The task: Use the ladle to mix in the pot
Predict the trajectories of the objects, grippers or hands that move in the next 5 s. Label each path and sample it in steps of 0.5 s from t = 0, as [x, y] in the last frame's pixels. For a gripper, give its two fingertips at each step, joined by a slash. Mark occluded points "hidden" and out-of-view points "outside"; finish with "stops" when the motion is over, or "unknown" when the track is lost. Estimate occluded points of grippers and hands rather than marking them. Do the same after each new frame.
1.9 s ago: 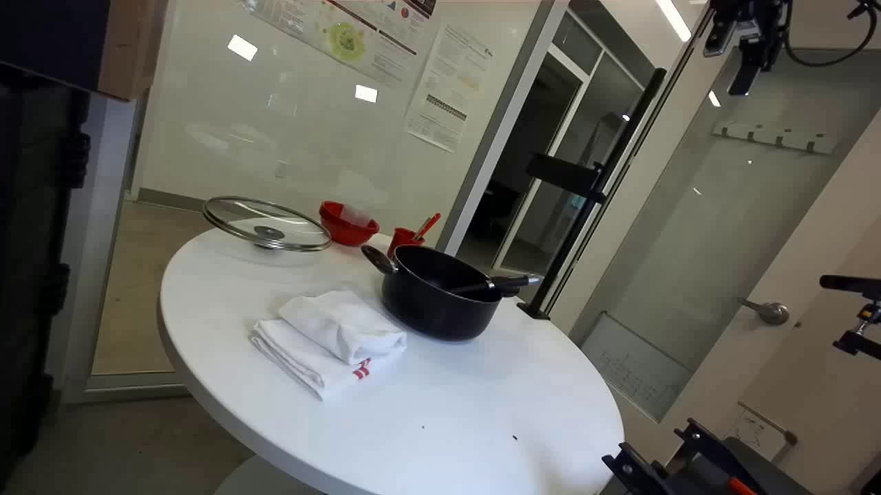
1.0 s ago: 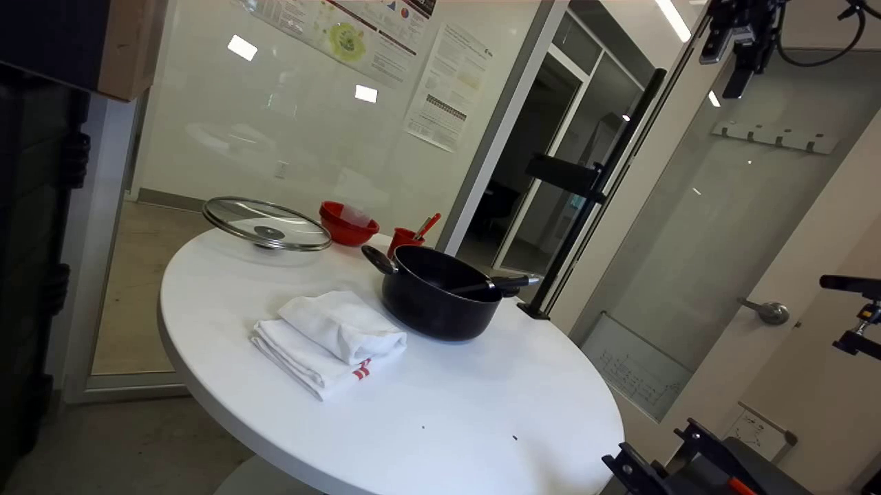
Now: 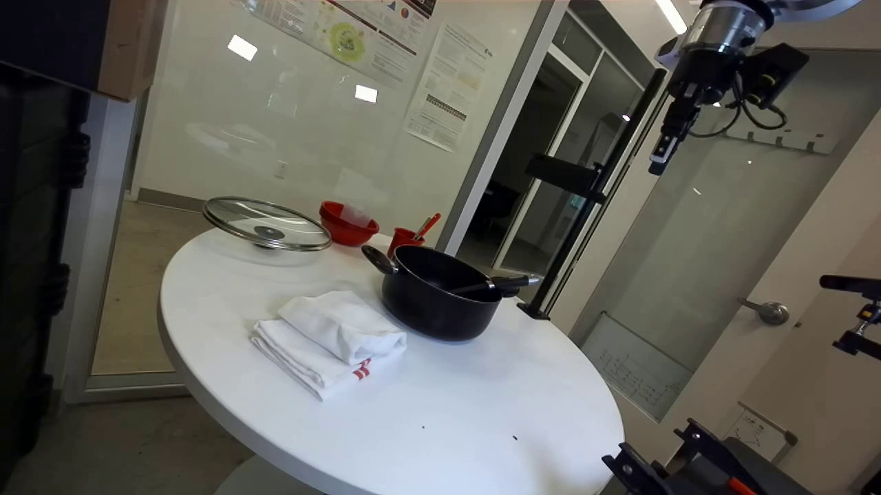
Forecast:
gripper: [654, 174]/[655, 164] [653, 178]/[656, 168] [645, 196]/[656, 196] [604, 212]/[621, 220] [580, 228]/[600, 237] [573, 228]/[595, 240] [553, 234]/[576, 248] [548, 247]/[570, 260] [538, 264]/[565, 276] stops

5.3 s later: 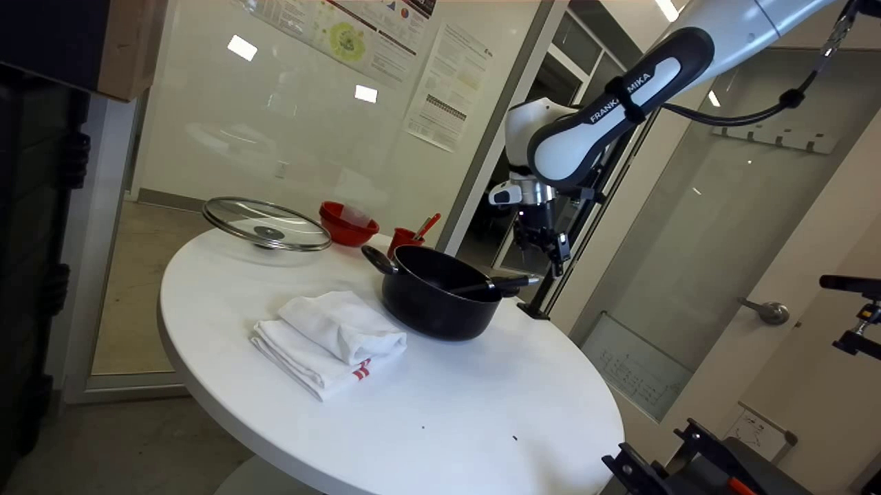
black ladle: [476, 289] [475, 289] [473, 289] [472, 289] [469, 285] [468, 284] [469, 285] [469, 286] [472, 289] [476, 277] [474, 268]
gripper: [529, 263]/[557, 276] [513, 275]/[537, 288] [513, 279]/[524, 285] [509, 269]/[526, 278] [514, 266]/[520, 269] [511, 265]/[521, 270] [502, 261]/[526, 272] [508, 270]/[528, 279] [515, 277]/[525, 281] [519, 264]/[529, 268] [519, 224]/[529, 228]

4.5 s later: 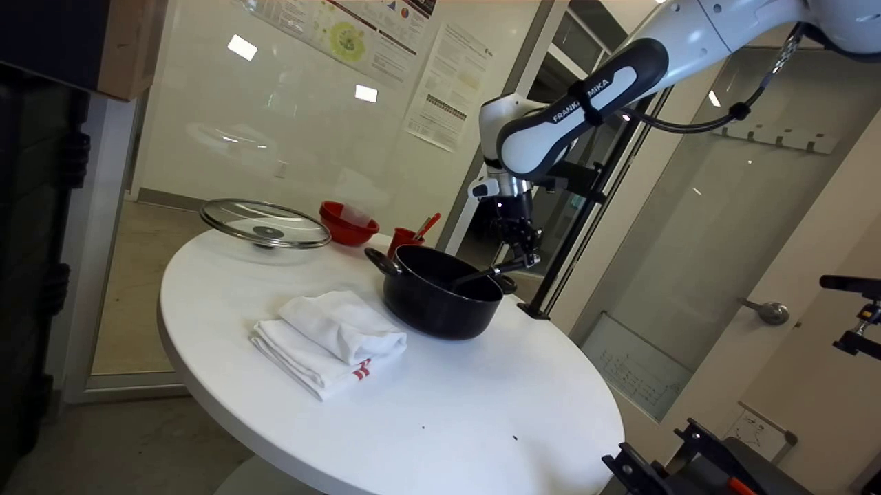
black ladle: [476, 276] [474, 268] [472, 259] [483, 256] [502, 257] [470, 248] [448, 243] [464, 253] [490, 256] [476, 253] [441, 250]
black pot: [442, 292] [442, 292] [442, 292] [442, 292] [442, 292] [442, 292] [429, 287] [423, 286] [424, 286] [424, 286] [411, 288]
gripper: [519, 262]/[529, 266] [519, 222]/[529, 226] [503, 206]/[514, 210] [518, 216]/[529, 219] [534, 208]/[544, 212] [507, 206]/[515, 213] [481, 200]/[490, 208] [497, 208]/[509, 211] [540, 212]/[551, 215] [521, 206]/[531, 210] [471, 204]/[482, 209]

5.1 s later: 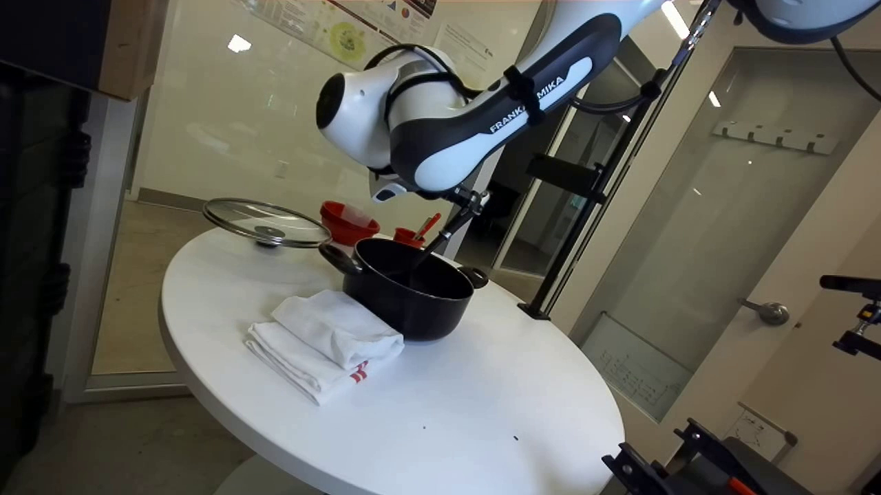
black ladle: [431, 249] [449, 257] [464, 255] [479, 253] [487, 252] [466, 246] [445, 237] [446, 248] [446, 265] [436, 263] [427, 261]
gripper: [467, 203]/[478, 208] [480, 210]/[491, 215] [523, 216]/[533, 220] [543, 212]/[553, 217] [542, 211]/[552, 216] [515, 197]/[525, 203] [496, 182]/[506, 188] [494, 179]/[505, 185] [488, 197]/[500, 203] [477, 202]/[490, 208] [470, 207]/[482, 213]

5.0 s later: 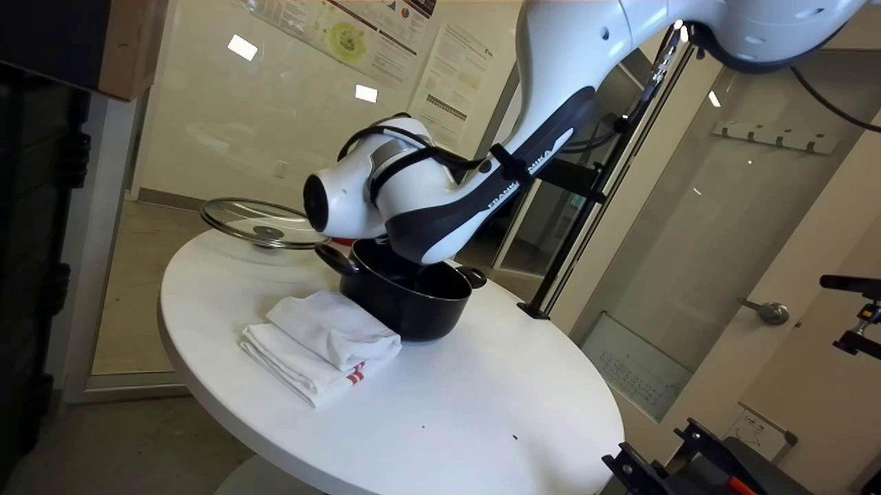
black ladle: [427, 261] [431, 254] [456, 241] [439, 239] [421, 244] [412, 248] [423, 250] [434, 248] [425, 256] [417, 259] [411, 259]
gripper: [470, 207]/[482, 213] [482, 210]/[492, 218] [513, 201]/[521, 209] [495, 198]/[503, 206] [465, 198]/[474, 206] [453, 198]/[463, 206] [475, 187]/[485, 195] [494, 172]/[504, 181] [490, 168]/[501, 176] [483, 185]/[496, 192] [467, 193]/[481, 200]

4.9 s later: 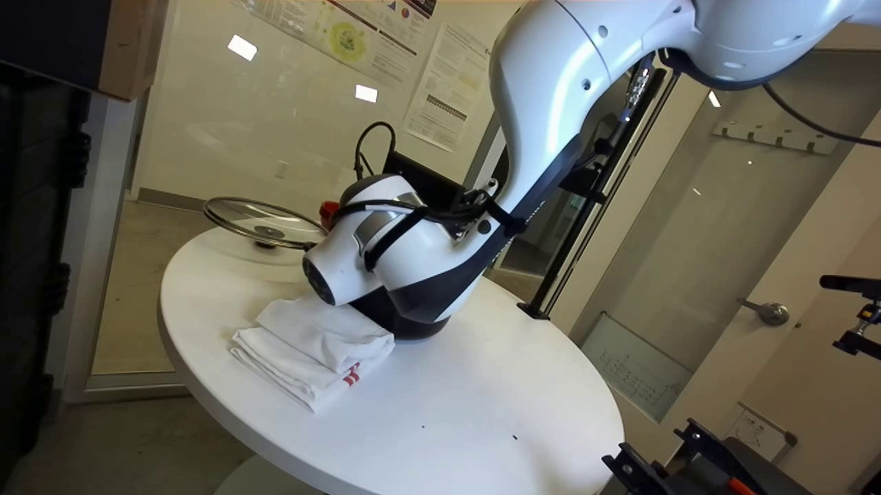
black ladle: [410, 260] [412, 258] [414, 257] [417, 256] [420, 257] [422, 258] [424, 258] [423, 257] [423, 256] [434, 256] [446, 256]
black pot: [394, 286] [395, 285] [397, 284] [399, 283] [401, 283] [403, 282] [405, 282] [406, 282] [406, 282] [416, 280] [426, 278]
gripper: [473, 192]/[486, 199] [460, 188]/[473, 196] [462, 192]/[474, 200] [471, 189]/[481, 197] [485, 183]/[495, 192] [498, 193]/[509, 201] [485, 197]/[497, 203] [465, 188]/[477, 195] [469, 196]/[480, 204] [506, 193]/[514, 201] [522, 192]/[530, 201]

